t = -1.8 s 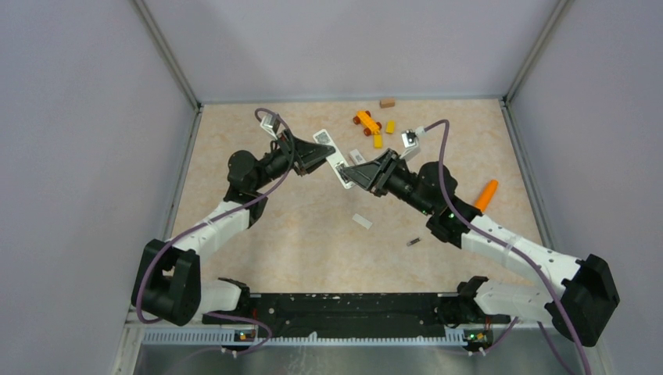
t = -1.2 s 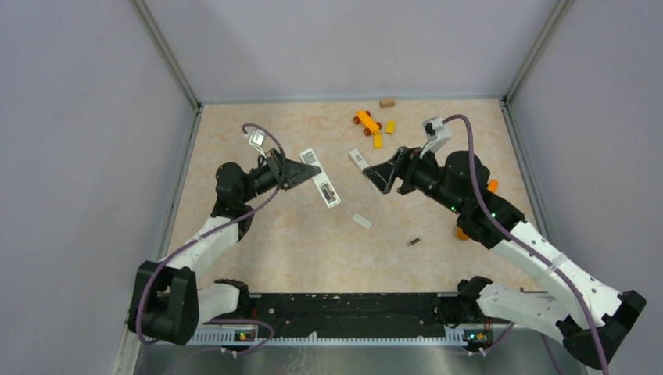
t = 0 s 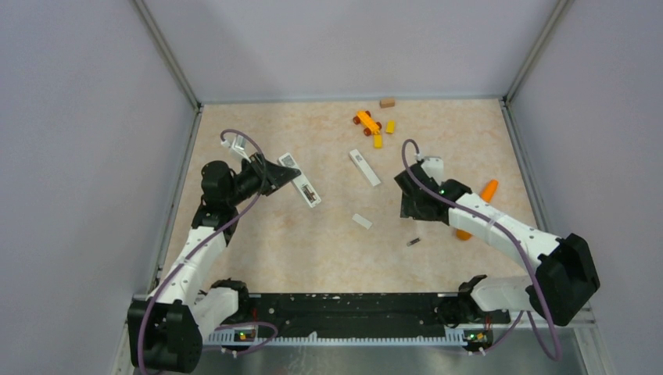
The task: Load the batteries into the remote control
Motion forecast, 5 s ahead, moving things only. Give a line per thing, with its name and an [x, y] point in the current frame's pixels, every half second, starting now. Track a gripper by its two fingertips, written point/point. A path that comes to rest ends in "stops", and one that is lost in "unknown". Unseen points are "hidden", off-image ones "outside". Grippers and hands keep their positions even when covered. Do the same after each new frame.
white remote control: [299, 180] [300, 180] [300, 180] [300, 179] [310, 184] [320, 190] [327, 193] [326, 192] [326, 192] [325, 189] [322, 181]
small dark battery: [413, 241] hidden hidden hidden hidden hidden [335, 207] [334, 206] [334, 205] [333, 202] [330, 193]
robot's left gripper: [296, 172]/[298, 170] [297, 170]/[299, 169] [297, 169]/[298, 168] [299, 171]/[301, 170] [320, 183]/[321, 181] [327, 184]/[327, 182] [327, 185]/[328, 183] [327, 183]/[328, 181] [327, 183]/[328, 181] [327, 183]/[328, 181] [325, 170]/[323, 166]
robot's right gripper: [410, 211]/[431, 213] [416, 237]/[423, 242] [411, 240]/[415, 243] [410, 234]/[411, 234] [360, 194]/[361, 194] [341, 209]/[341, 208] [337, 208]/[338, 207] [336, 209]/[337, 209] [335, 209]/[338, 208] [331, 204]/[346, 199] [333, 191]/[352, 188]

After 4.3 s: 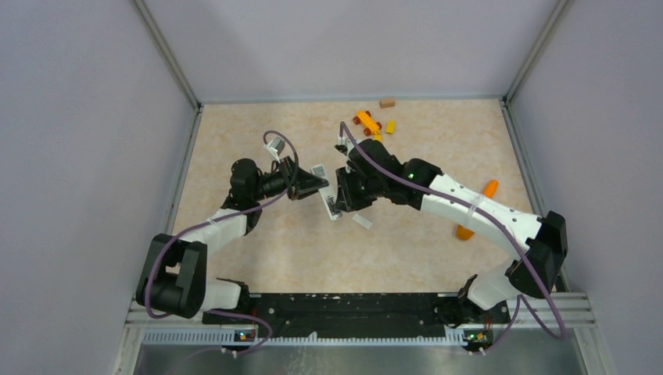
white remote control: [326, 192] [323, 184] [320, 176] [319, 175] [319, 175] [318, 175] [319, 175] [321, 174] [322, 178] [323, 181] [317, 181]
small dark battery: [334, 205] [331, 196] [329, 186] [327, 185] [327, 186] [326, 186] [327, 187] [329, 187] [331, 192] [330, 195] [326, 194]
robot's left gripper: [327, 184]/[328, 181] [327, 179]/[327, 176] [323, 168]/[321, 164] [321, 166]/[319, 162] [320, 166]/[317, 162] [320, 167]/[318, 163] [320, 168]/[318, 164] [322, 164]/[320, 161] [324, 168]/[324, 166] stops
robot's right gripper: [336, 207]/[340, 205] [336, 198]/[357, 193] [330, 188]/[346, 186] [329, 185]/[342, 185] [330, 184]/[337, 184] [325, 186]/[339, 187] [329, 186]/[337, 186] [326, 185]/[329, 187] [336, 187]/[346, 189] [332, 192]/[339, 190] [328, 195]/[339, 192]

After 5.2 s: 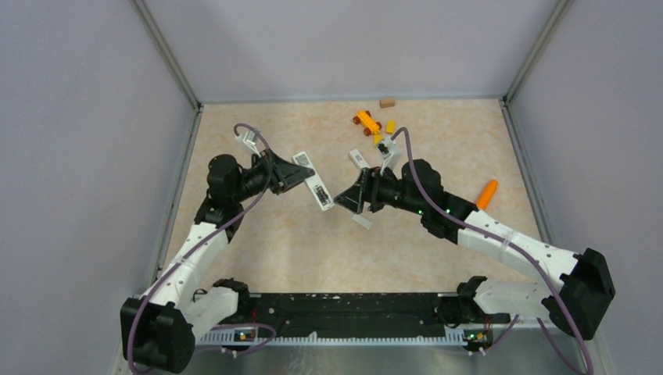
white remote control: [313, 181] [303, 187] [294, 192] [294, 192] [294, 191] [296, 190] [299, 189] stops
small dark battery: [322, 194] [312, 198] [304, 202] [303, 202] [303, 202] [306, 201] [311, 199] [312, 198] [312, 197] hidden hidden
white battery cover: [362, 221] hidden hidden hidden [362, 221] [362, 221] hidden hidden [314, 203] stops
robot's left gripper: [311, 172]/[312, 170] [292, 185]/[294, 182] [290, 185]/[292, 182] [289, 185]/[292, 182] [289, 185]/[291, 182] [292, 185]/[294, 183] [295, 184]/[297, 183] [298, 178]/[300, 178] [298, 179]/[300, 178] stops
robot's right gripper: [336, 197]/[351, 192] [362, 217]/[381, 206] [364, 227]/[375, 216] [364, 230]/[374, 219] [368, 226]/[372, 222] [366, 222]/[370, 217] [350, 208]/[354, 204] [324, 208]/[329, 203] stops

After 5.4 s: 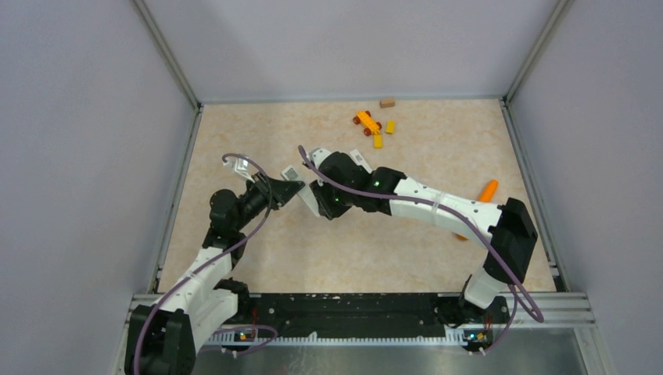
white remote control: [302, 192] [302, 192] [300, 190] [297, 189] [297, 188] [297, 184] [296, 180] [295, 177] [293, 175] [291, 172] [287, 169]
white battery cover: [312, 204] [311, 203] [310, 202] [308, 200] [308, 199] [308, 195] [308, 191] [307, 189] [305, 186] [302, 184] [298, 181]
robot's left gripper: [301, 183]/[303, 182] [302, 184]/[303, 183] [300, 184]/[302, 182] [297, 182]/[298, 180] [295, 180]/[295, 178] [294, 178]/[294, 176] [293, 171]/[292, 169] [293, 170]/[292, 168] [294, 168]/[293, 165] [289, 163]/[287, 161] [285, 161]/[284, 159]
robot's right gripper: [320, 212]/[325, 208] [319, 213]/[325, 209] [317, 210]/[325, 205] [312, 207]/[324, 201] [310, 209]/[334, 201] [314, 195]/[335, 197] [305, 185]/[318, 195] [306, 187]/[310, 191] [308, 187]/[311, 190] [299, 182]/[302, 184] [294, 180]/[297, 182]

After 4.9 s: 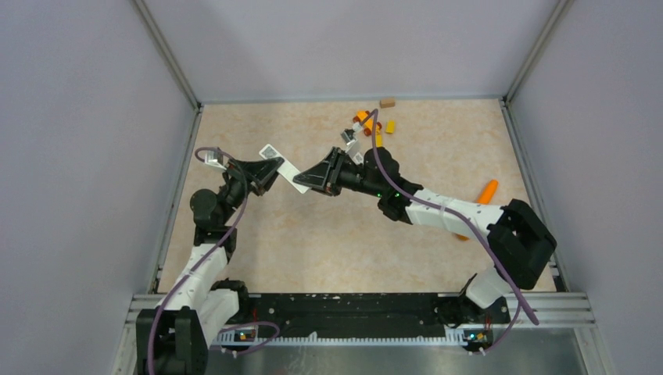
white remote control: [285, 169] [293, 171] [302, 184] [308, 195] [309, 194] [334, 186] [391, 179] [421, 178] [420, 175] stops
white battery cover: [296, 180] [303, 184] [309, 199] [313, 212] [313, 211] [315, 209] hidden hidden hidden hidden hidden
robot's left gripper: [285, 161]/[284, 159] [292, 161]/[292, 159] [310, 181]/[310, 181] [311, 184]/[311, 185] [311, 182]/[310, 183] [294, 176]/[306, 175] [271, 191]/[291, 181] stops
robot's right gripper: [294, 180]/[297, 182] [299, 182]/[303, 185] [313, 195]/[321, 190] [311, 207]/[314, 201] [307, 204]/[308, 203] [325, 197]/[328, 196] [407, 181]/[411, 181] [428, 182]/[432, 181] [424, 178]/[427, 177] [417, 179]/[424, 178] [406, 180]/[417, 178]

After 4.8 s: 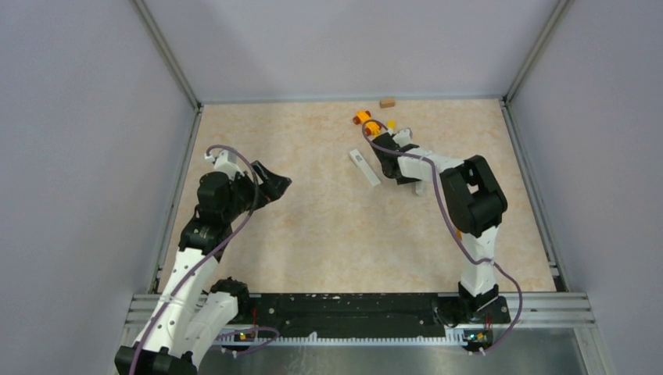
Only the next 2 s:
robot's left gripper: [268, 189]/[289, 180] [264, 190]/[286, 180] [255, 187]/[279, 177] [203, 178]/[234, 168] [190, 186]/[224, 179]
robot's right gripper: [412, 180]/[423, 177] [399, 180]/[412, 179] [404, 166]/[423, 167] [489, 157]/[526, 170] [532, 167]/[572, 184]

